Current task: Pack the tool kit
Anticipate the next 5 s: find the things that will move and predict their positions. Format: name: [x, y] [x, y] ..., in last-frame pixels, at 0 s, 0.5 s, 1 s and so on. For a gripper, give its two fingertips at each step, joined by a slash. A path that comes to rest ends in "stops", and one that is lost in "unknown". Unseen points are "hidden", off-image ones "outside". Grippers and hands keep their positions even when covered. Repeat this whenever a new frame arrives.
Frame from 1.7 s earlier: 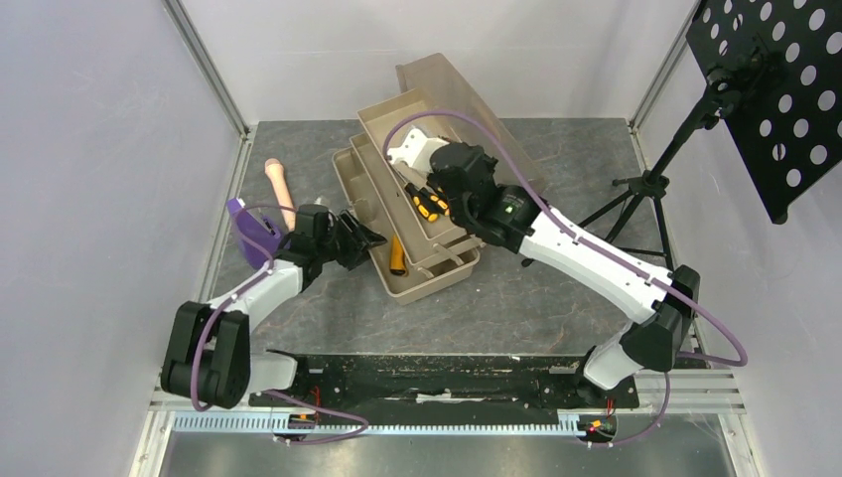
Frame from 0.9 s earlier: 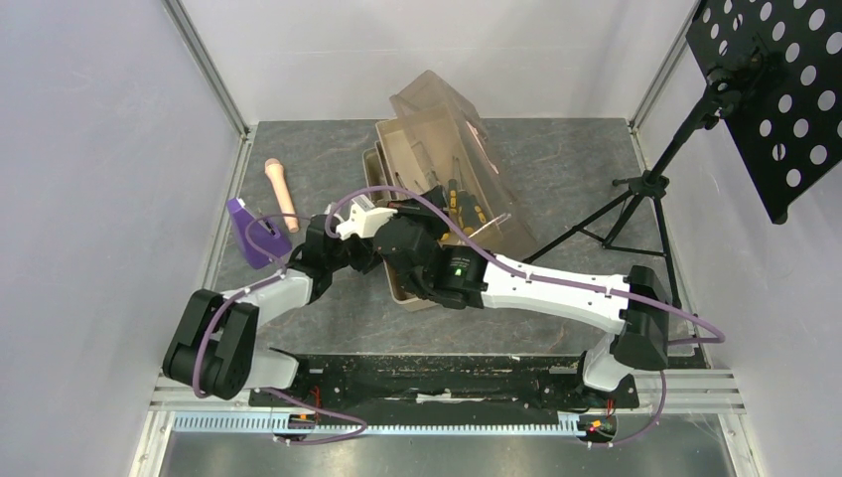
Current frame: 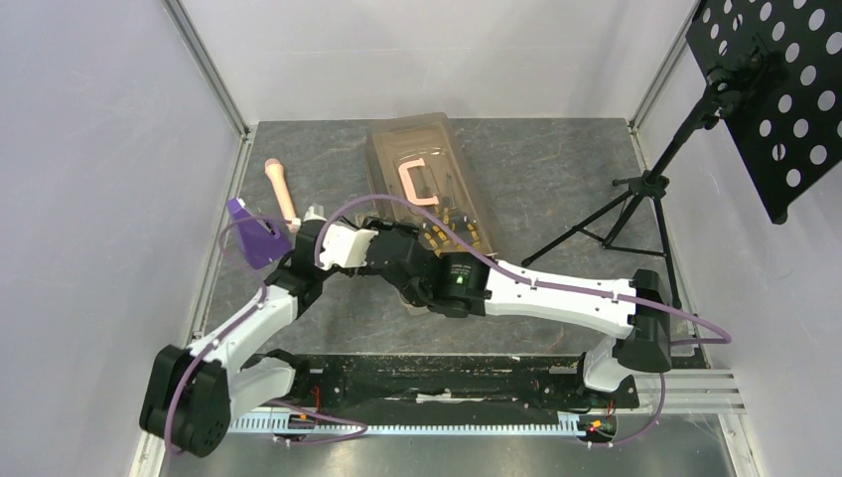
translucent brown toolbox with pink handle: [430, 212] [429, 213] [429, 213] [429, 213] [430, 213] [432, 213] [444, 212] [450, 211] stops
robot's left gripper: [372, 253]/[383, 239] [330, 243]/[344, 227] [348, 235]/[361, 214] [359, 229]/[368, 206] [371, 219]/[377, 200] [375, 216]/[378, 207] [388, 220]/[389, 219] [385, 221]/[387, 216] [364, 238]/[367, 229] [381, 231]/[385, 218] [387, 228]/[391, 212]
robot's right gripper: [379, 237]/[387, 217] [419, 182]/[440, 160] [438, 188]/[463, 171] [448, 195]/[473, 179] [452, 198]/[477, 183] [452, 198]/[478, 183] [455, 196]/[480, 181] [459, 192]/[484, 178] stops

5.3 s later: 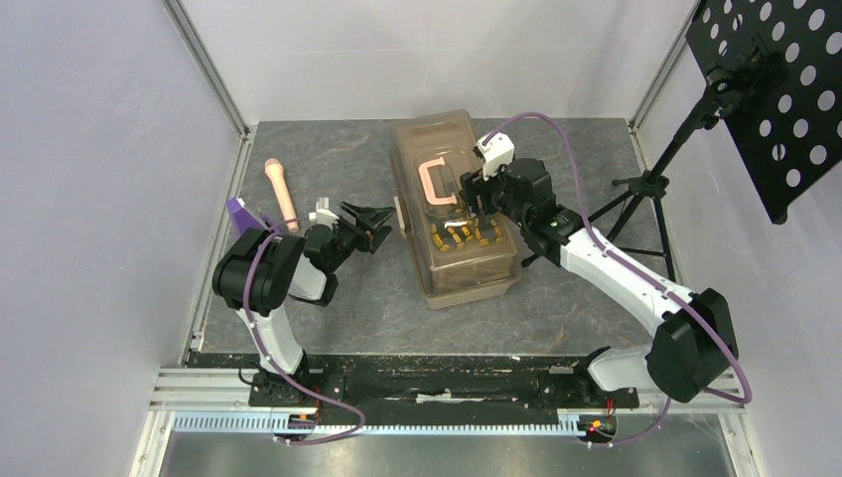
robot's right gripper: [461, 192]/[485, 177] [461, 191]/[485, 177] [461, 192]/[484, 178] [461, 192]/[484, 178] [461, 192]/[485, 178] [462, 192]/[486, 178] [463, 193]/[486, 179] [464, 192]/[488, 178] [479, 163]/[505, 152] [481, 179]/[495, 174] [481, 178]/[495, 174]

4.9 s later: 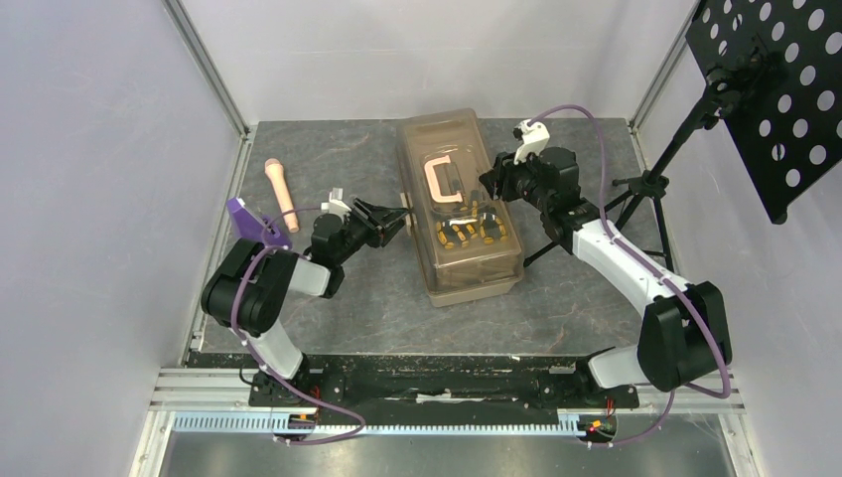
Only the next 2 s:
robot's left gripper: [406, 220]/[408, 210] [380, 202]/[393, 186] [275, 190]/[311, 178] [184, 234]/[227, 215] [189, 237]/[227, 213]
robot's right gripper: [481, 178]/[495, 174] [484, 184]/[510, 175] [553, 187]/[600, 180] [598, 218]/[647, 224] [605, 215]/[655, 224]

